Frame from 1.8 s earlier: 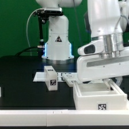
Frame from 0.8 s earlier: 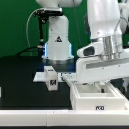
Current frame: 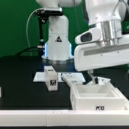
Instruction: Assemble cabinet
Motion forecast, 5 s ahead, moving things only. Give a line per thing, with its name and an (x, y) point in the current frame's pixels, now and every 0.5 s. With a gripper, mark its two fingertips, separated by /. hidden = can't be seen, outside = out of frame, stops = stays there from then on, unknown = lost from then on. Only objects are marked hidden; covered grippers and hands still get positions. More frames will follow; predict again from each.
robot gripper: (97, 84)/(128, 80) (98, 80)/(127, 77) (90, 75)/(120, 71) (85, 74)/(116, 71) (83, 72)/(115, 69) (75, 73)/(105, 73) (72, 71)/(98, 75) (72, 70)/(92, 76) (74, 70)/(89, 76) (77, 70)/(85, 77) (74, 72)/(80, 79)

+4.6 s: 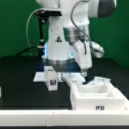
white cabinet door with handle: (72, 80) (72, 80) (72, 80) (72, 80) (73, 80) (86, 71) (87, 71) (89, 71) (92, 72) (97, 72) (100, 72)
robot gripper: (77, 71)/(84, 77) (73, 73)/(80, 80) (72, 77)/(78, 83) (73, 78)/(77, 83) (74, 79)/(76, 80) (86, 68)/(89, 69) (87, 68)/(90, 69) (89, 68)/(91, 69) (92, 68)/(95, 69) (98, 68)/(101, 69) (101, 68)/(104, 69)

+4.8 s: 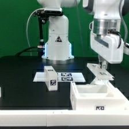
white cabinet door with handle: (100, 72) (99, 72) (97, 72) (94, 73) (97, 74) (95, 72) (93, 73) (93, 75) (95, 75) (96, 75) (97, 77)
robot gripper: (101, 68)/(104, 69) (99, 68)/(103, 69) (98, 68)/(101, 70) (96, 69)/(98, 71) (99, 70)/(101, 72) (97, 68)/(99, 70) (95, 69)/(97, 71) (95, 71)/(97, 72) (97, 71)/(100, 73) (98, 72)/(101, 73) (99, 73)/(102, 74)

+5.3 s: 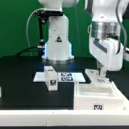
white cabinet body: (98, 97) (100, 98) (101, 98) stops
white cabinet door with handle: (98, 78) (99, 81) (103, 86) (107, 89) (107, 90) stops
robot gripper: (100, 75)/(103, 76) (100, 77)/(103, 79) (104, 81)/(107, 83) (108, 85)/(111, 87) (107, 83)/(113, 90) (108, 75)/(117, 84) (110, 65)/(121, 75) (110, 65)/(121, 75) (110, 65)/(121, 75) (110, 65)/(121, 75) (111, 64)/(124, 73)

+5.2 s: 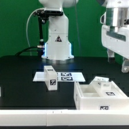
robot gripper: (111, 63)/(125, 73) (112, 65)/(127, 74) (109, 68)/(128, 76) (107, 70)/(125, 78) (107, 72)/(116, 79) (105, 73)/(107, 80) (101, 76)/(100, 83) (98, 79)/(97, 85) (98, 80)/(97, 84) (98, 80)/(98, 82) (98, 78)/(98, 80)

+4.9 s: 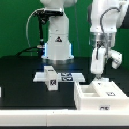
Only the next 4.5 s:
white cabinet door with handle: (99, 83) (99, 84) (99, 84) (99, 84) (99, 84) (99, 81) (96, 79) (91, 78) (90, 77) (86, 76)
robot gripper: (99, 78)/(99, 79) (98, 81)/(96, 85) (98, 81)/(96, 87) (98, 82)/(97, 86) (97, 83)/(97, 84) (98, 79)/(99, 80) (94, 77)/(98, 78) (88, 76)/(94, 76) (88, 75)/(94, 75) (85, 74)/(90, 73)

